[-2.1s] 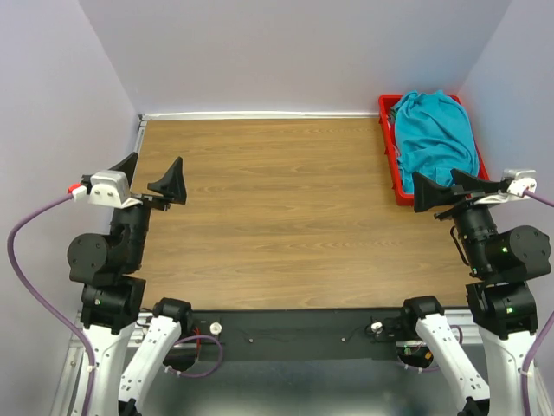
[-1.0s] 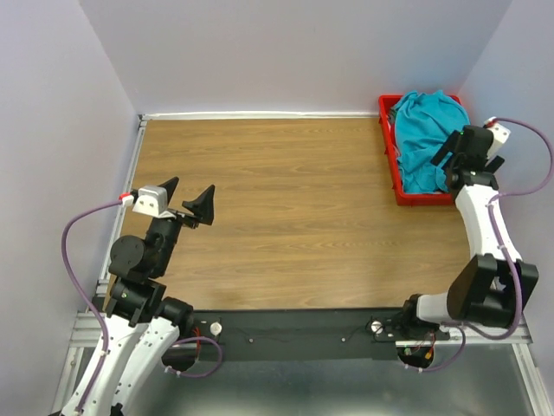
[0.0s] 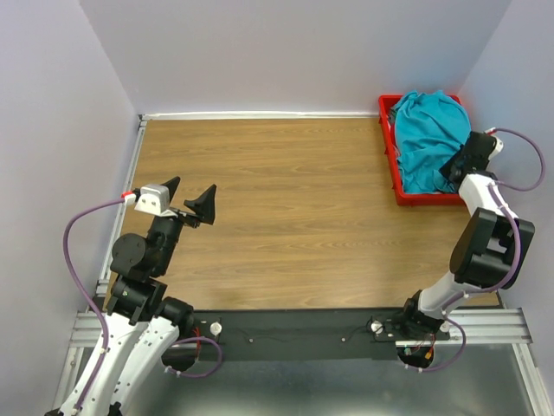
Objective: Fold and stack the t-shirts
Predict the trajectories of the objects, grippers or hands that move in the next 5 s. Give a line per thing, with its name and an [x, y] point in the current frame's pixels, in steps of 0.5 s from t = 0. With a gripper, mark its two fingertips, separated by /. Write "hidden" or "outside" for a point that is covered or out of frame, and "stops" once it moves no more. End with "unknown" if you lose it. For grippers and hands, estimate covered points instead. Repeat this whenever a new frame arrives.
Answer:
teal t-shirt: [435, 141] [423, 135] [361, 138] [284, 176] [264, 186] [264, 186] [264, 187] [265, 189] [272, 190] [274, 191] [276, 193]
robot's left gripper: [181, 176]/[214, 183] [180, 176]/[213, 183] [177, 176]/[211, 181] [176, 176]/[209, 181] [195, 179]/[224, 179] [195, 186]/[224, 183] [190, 184]/[218, 180] [191, 183]/[218, 179] [256, 200]/[277, 206] [284, 232]/[302, 244] [286, 234]/[299, 244]
robot's right gripper: [447, 171]/[447, 171] [443, 119]/[443, 119] [296, 94]/[296, 94] [229, 167]/[244, 164] [336, 158]/[353, 162] [322, 176]/[336, 179] [322, 174]/[322, 174] [322, 193]/[322, 193] [343, 176]/[343, 176] [339, 183]/[354, 185] [344, 185]/[361, 187]

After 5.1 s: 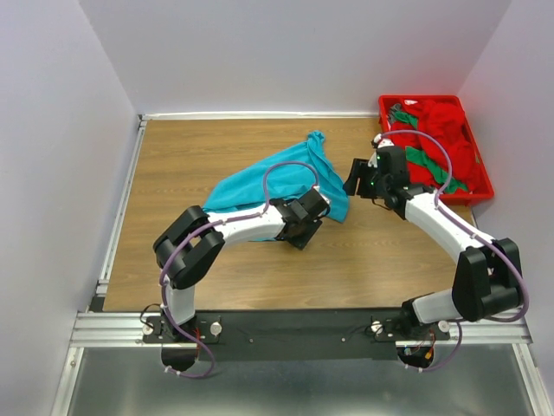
teal t-shirt: [276, 193] [276, 193] [276, 193] [276, 193] [274, 192] [273, 191] [270, 192] [260, 181] [248, 115] [260, 198] [262, 208]
robot's left gripper: [286, 234]/[299, 243] [286, 230]/[297, 238] [288, 234]/[293, 238] [275, 235]/[275, 235] [269, 226]/[269, 226] [265, 225]/[265, 225] [247, 209]/[247, 209] [205, 158]/[205, 158] [81, 54]/[81, 54] [120, 122]/[120, 122] [192, 152]/[192, 152]
robot's right gripper: [345, 186]/[362, 188] [343, 191]/[360, 193] [342, 193]/[359, 194] [328, 213]/[344, 210] [330, 215]/[343, 210] [331, 218]/[341, 214] [334, 218]/[334, 218] [341, 176]/[341, 176] [399, 67]/[399, 67] [388, 131]/[388, 131] [351, 156]/[369, 152]

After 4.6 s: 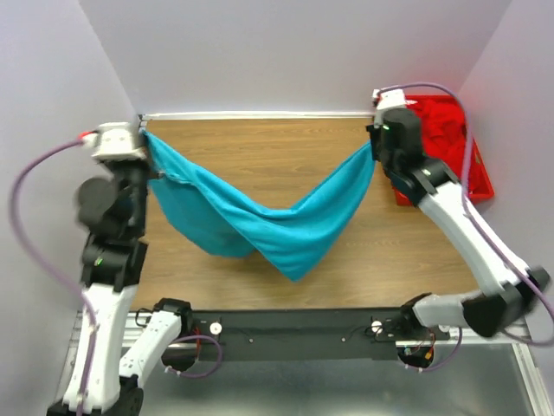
teal t-shirt: [262, 212] [262, 208] [261, 204] [261, 204] [256, 197] [247, 185] [238, 174] [233, 128] [244, 182] [270, 235] [274, 227]
robot's left gripper: [143, 131]/[143, 131] [195, 153]/[195, 153] [199, 156]/[199, 156] [199, 156]/[199, 156] [199, 155]/[199, 155] [198, 155]/[198, 155] [174, 99]/[174, 99] [77, 59]/[77, 59] [53, 102]/[53, 102] [203, 131]/[203, 131] [225, 137]/[225, 137]
robot's right gripper: [382, 136]/[382, 136] [341, 161]/[359, 157] [273, 253]/[285, 241] [265, 254]/[275, 245] [265, 255]/[275, 247] [273, 249]/[273, 249] [307, 157]/[307, 157] [397, 68]/[397, 68] [418, 91]/[418, 91] [353, 155]/[353, 155] [346, 165]/[346, 165]

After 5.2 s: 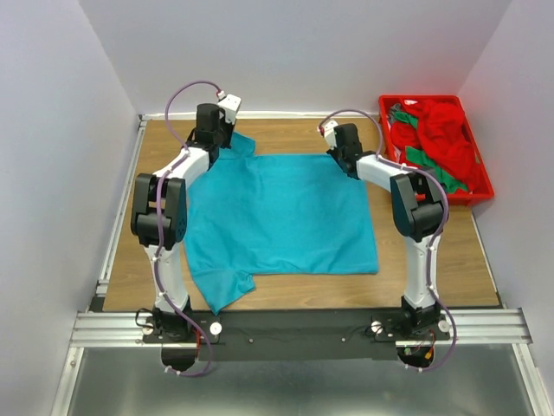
teal t-shirt: [274, 218] [274, 219] [275, 224] [275, 229] [276, 231] [276, 231] [276, 231] [276, 231] [276, 231] [276, 220] [277, 196]
robot's left gripper: [226, 133]/[226, 133] [218, 139]/[218, 139] [209, 153]/[209, 153] [204, 173]/[204, 173] [205, 187]/[205, 187] [209, 197]/[209, 197] [202, 194]/[217, 195] [200, 172]/[210, 171] [205, 185]/[208, 183] [198, 180]/[202, 179] [198, 156]/[202, 155]
robot's right gripper: [348, 159]/[348, 159] [353, 155]/[353, 155] [362, 160]/[362, 160] [362, 177]/[362, 177] [362, 191]/[362, 191] [363, 199]/[363, 199] [356, 195]/[364, 192] [352, 179]/[360, 179] [356, 185]/[361, 186] [358, 182]/[363, 183] [351, 154]/[356, 155]

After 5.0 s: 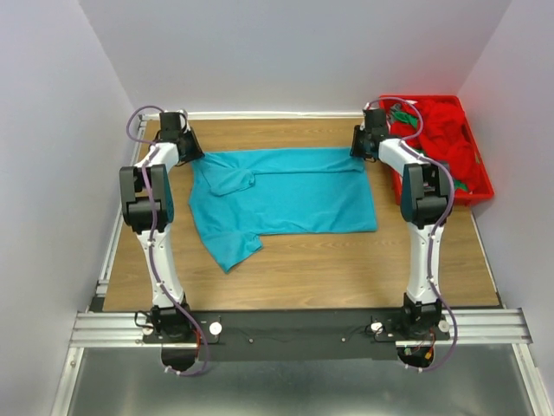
robot's left gripper: [198, 156]/[202, 154] [168, 134]/[187, 128] [172, 207]/[190, 199] [187, 233]/[199, 227] [193, 234]/[203, 229] [197, 234]/[206, 230] [202, 232]/[202, 232] [204, 233]/[204, 233] [206, 231]/[206, 231] [206, 228]/[206, 228] [202, 223]/[202, 223]
robot's right gripper: [351, 154]/[356, 155] [357, 137]/[369, 139] [365, 188]/[379, 190] [363, 193]/[377, 195] [362, 195]/[375, 197] [362, 197]/[375, 198] [361, 215]/[375, 217] [369, 232]/[381, 235] [369, 224]/[380, 228] [373, 226]/[380, 228] [378, 227]/[378, 227]

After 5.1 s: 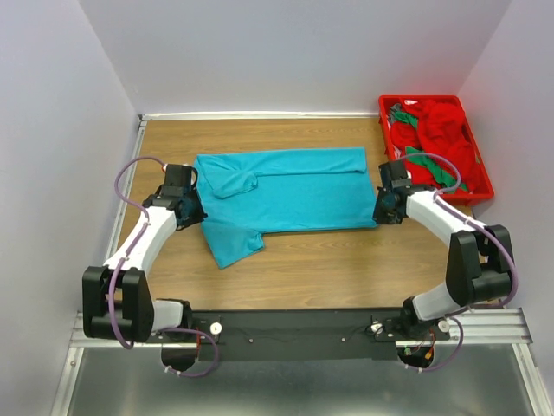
teal t-shirt: [279, 196] [278, 185] [279, 181] stops
robot's left gripper: [200, 219]/[200, 219] [199, 199]/[199, 199] [197, 188]/[197, 188] [198, 183]/[198, 183] [198, 184]/[200, 184] [176, 172]/[199, 163] [210, 223]/[228, 218] [221, 220]/[232, 217] [225, 218]/[225, 218] [223, 184]/[223, 184] [226, 162]/[226, 162]
robot's right gripper: [379, 222]/[379, 222] [374, 193]/[374, 193] [373, 189]/[373, 189] [371, 190]/[371, 190] [367, 187]/[374, 188] [364, 169]/[378, 172] [353, 191]/[368, 193] [353, 194]/[368, 196] stops

